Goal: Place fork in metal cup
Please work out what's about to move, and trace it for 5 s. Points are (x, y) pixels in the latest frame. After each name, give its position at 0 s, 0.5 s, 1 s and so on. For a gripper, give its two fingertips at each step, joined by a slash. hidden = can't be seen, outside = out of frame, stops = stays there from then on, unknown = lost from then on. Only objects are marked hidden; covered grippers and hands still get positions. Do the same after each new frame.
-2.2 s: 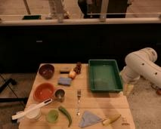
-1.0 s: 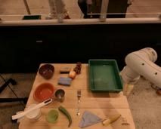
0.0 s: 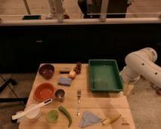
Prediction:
robot's right gripper: (125, 94)/(120, 75) (122, 95)/(120, 76) (112, 98)/(119, 82) (110, 99)/(119, 83) (109, 99)/(118, 84) (97, 100)/(109, 88) (90, 102)/(104, 91) (86, 105)/(99, 93) (83, 106)/(95, 93) (82, 106)/(95, 93) (75, 109)/(88, 97)

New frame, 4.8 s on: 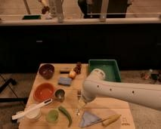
metal fork: (79, 102) (79, 102) (79, 102) (79, 102) (79, 102) (79, 102) (79, 102) (79, 102) (78, 103) (75, 106) (76, 105)
robot's right gripper: (79, 107)/(92, 95) (73, 110)/(87, 98) (72, 110)/(87, 100) (69, 109)/(82, 98) (67, 108)/(80, 97) (67, 108)/(79, 98) (67, 109)/(80, 98) (68, 109)/(79, 99) (72, 105)/(75, 102) (73, 104)/(74, 103) (74, 103)/(75, 103)

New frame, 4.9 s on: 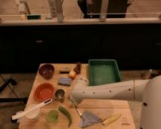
metal fork: (75, 106) (77, 104) (77, 102) (76, 99) (73, 96) (68, 95) (62, 96) (60, 96) (59, 96) (61, 95) (62, 94)
robot's right gripper: (73, 104)/(74, 103) (75, 102)/(76, 101) (75, 100)/(76, 99) (75, 97)/(75, 96) (72, 95)/(73, 94) (66, 93)/(67, 92) (59, 94)/(59, 93) (55, 95)/(55, 94) (55, 96)/(56, 95) (57, 94)/(58, 93) (58, 93)/(59, 92)

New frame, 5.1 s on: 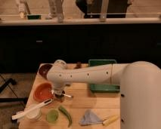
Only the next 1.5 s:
robot's right gripper: (58, 93)/(59, 92) (59, 92)/(59, 91) (59, 94)/(60, 90) (57, 99)/(62, 85)

